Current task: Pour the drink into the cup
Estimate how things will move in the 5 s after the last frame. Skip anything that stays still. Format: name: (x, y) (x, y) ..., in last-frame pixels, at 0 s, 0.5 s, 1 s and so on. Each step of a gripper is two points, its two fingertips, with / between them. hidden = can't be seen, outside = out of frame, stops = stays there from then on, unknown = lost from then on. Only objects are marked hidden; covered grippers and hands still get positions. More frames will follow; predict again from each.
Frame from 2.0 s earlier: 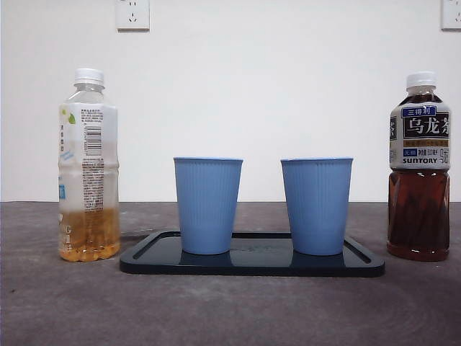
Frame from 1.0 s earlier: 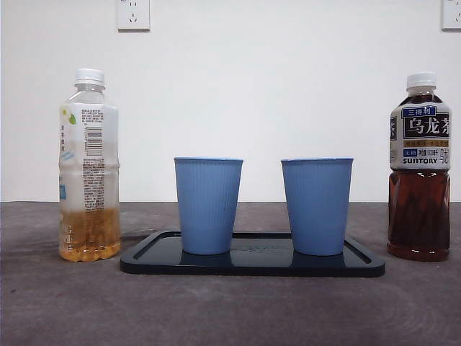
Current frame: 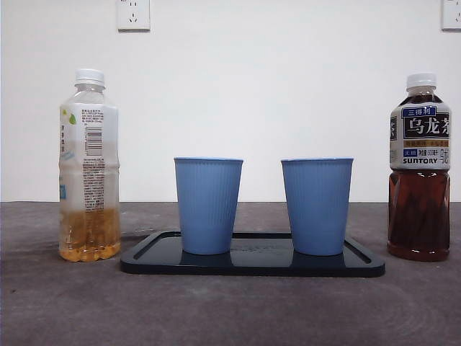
dark oolong tea bottle: (419, 168) (419, 168) (419, 168) (419, 168) (419, 168) (419, 168) (420, 168) (434, 170) (431, 103) (424, 116) (416, 121)
left gripper: outside outside (25, 5)/(22, 8) (32, 14)/(29, 17) (33, 14)/(30, 17) (33, 14)/(30, 17) (33, 14)/(30, 17) (34, 16)/(31, 20) (36, 23)/(32, 27) (37, 22)/(34, 26) (50, 16)/(47, 20)
right gripper: outside outside (430, 54)/(460, 77) (401, 98)/(460, 117) (387, 127)/(449, 140) (379, 150)/(439, 161) (388, 157)/(430, 165) (400, 159)/(438, 161) (403, 113)/(438, 110) (417, 140)/(437, 126) (420, 148)/(425, 133)

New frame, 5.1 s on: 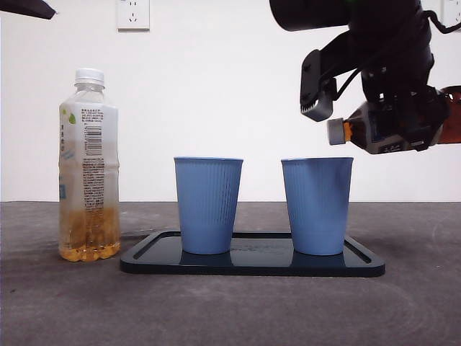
dark oolong tea bottle: (413, 122) (409, 111) (412, 107) (424, 57) (434, 102) (432, 142) (427, 164) (424, 169) stops
left gripper: (54, 14)/(50, 19) (53, 12)/(49, 16) (50, 10)/(45, 15) (40, 21)/(36, 25) (36, 26)/(32, 30) (33, 30)/(28, 35) (30, 35)/(24, 39) (30, 35)/(24, 39) (30, 35)/(24, 39) (41, 21)/(13, 44) (67, 63)/(14, 92)
right gripper: (421, 149)/(421, 135) (408, 138)/(415, 123) (400, 132)/(417, 116) (390, 60)/(424, 56) (399, 95)/(439, 98) (400, 131)/(440, 137) (396, 151)/(435, 159) (391, 155)/(434, 162) (386, 138)/(445, 147) (402, 100)/(456, 115) outside

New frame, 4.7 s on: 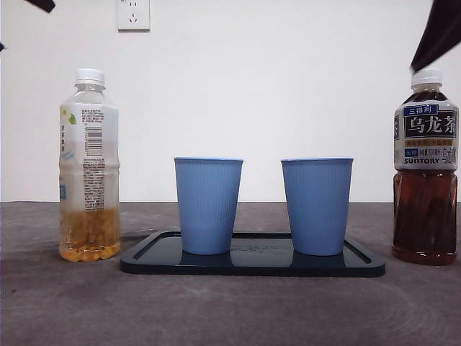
white-labelled amber drink bottle: (89, 167) (89, 167) (89, 167) (88, 165) (76, 135) (74, 120) (79, 129) (82, 122) (82, 122) (81, 123) (89, 106)
left gripper: (52, 9)/(2, 48) (81, 110)/(25, 130) (111, 162)/(54, 176) (123, 162)/(75, 172) (112, 132)/(65, 137) (107, 124)/(69, 119) (104, 148)/(87, 131) (99, 150)/(95, 134) (94, 153)/(99, 138) (92, 156)/(100, 140) (108, 133)/(100, 116)

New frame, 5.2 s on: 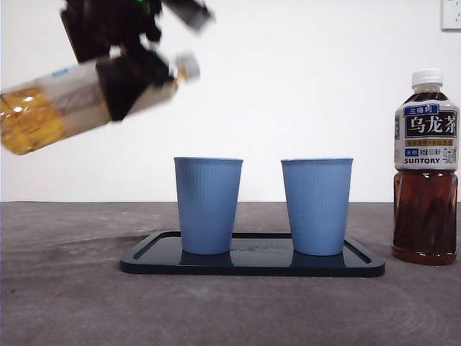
white-labelled amber drink bottle: (93, 97) (91, 47) (92, 122) (93, 167) stops
left gripper: (117, 120)/(99, 102) (126, 51)/(76, 45) (124, 125)/(78, 130) (126, 164)/(81, 171) (129, 154)/(68, 162) (90, 69)/(34, 88) (22, 8)/(0, 35) outside outside outside outside

